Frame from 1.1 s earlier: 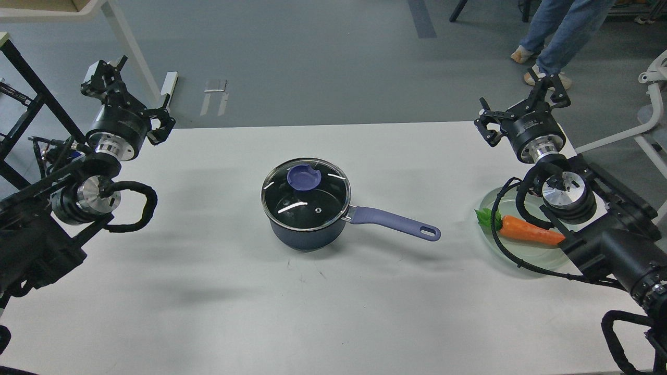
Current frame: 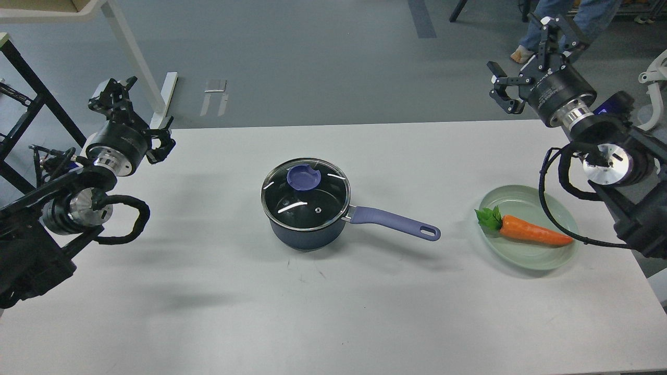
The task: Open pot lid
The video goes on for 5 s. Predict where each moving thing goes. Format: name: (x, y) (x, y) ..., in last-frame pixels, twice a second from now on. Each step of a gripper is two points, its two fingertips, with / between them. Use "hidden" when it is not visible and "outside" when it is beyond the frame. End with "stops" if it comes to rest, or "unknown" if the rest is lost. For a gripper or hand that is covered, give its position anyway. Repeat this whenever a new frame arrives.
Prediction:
glass lid with blue knob: (305, 194) (305, 194) (305, 194) (305, 194) (305, 194) (305, 194) (305, 194) (302, 195) (294, 200) stops
blue saucepan: (323, 208) (323, 208) (323, 208) (323, 208) (323, 208) (322, 208) (322, 207) (320, 209) (313, 214) stops
robot's left gripper: (129, 79)/(164, 115) (129, 71)/(163, 108) (129, 66)/(162, 104) (133, 64)/(166, 103) (138, 58)/(169, 98) (258, 77)/(248, 103) (321, 157)/(293, 136) (308, 181)/(283, 152) (324, 193)/(306, 167) (319, 197)/(299, 169) (317, 193)/(296, 164)
robot's right gripper: (526, 12)/(490, 58) (402, 70)/(424, 89) (376, 216)/(398, 185) (384, 236)/(392, 223) (382, 225)/(388, 215) (385, 227)/(389, 220) (382, 231)/(386, 223) (380, 235)/(384, 227) (372, 237)/(376, 229) (370, 240)/(374, 232) (372, 244)/(375, 236)

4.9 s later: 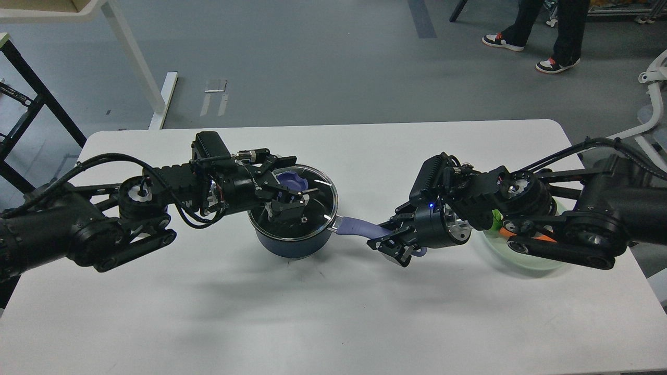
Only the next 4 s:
glass lid with blue knob: (293, 202) (293, 201) (275, 188) (220, 196) (172, 229) (157, 246) stops
robot's left gripper: (316, 192)/(295, 162) (312, 192)/(299, 173) (298, 179)/(288, 166) (205, 166)/(193, 155) (157, 220)/(142, 210) (174, 231)/(146, 211) (160, 167)/(126, 160) (113, 75)/(101, 105) (106, 49)/(132, 89)
robot's right gripper: (372, 243)/(376, 235) (373, 245)/(376, 237) (373, 245)/(377, 237) (378, 242)/(382, 234) (380, 240)/(384, 232) (383, 240)/(387, 232) (377, 243)/(395, 211) (384, 113)/(415, 109) outside/(503, 21)

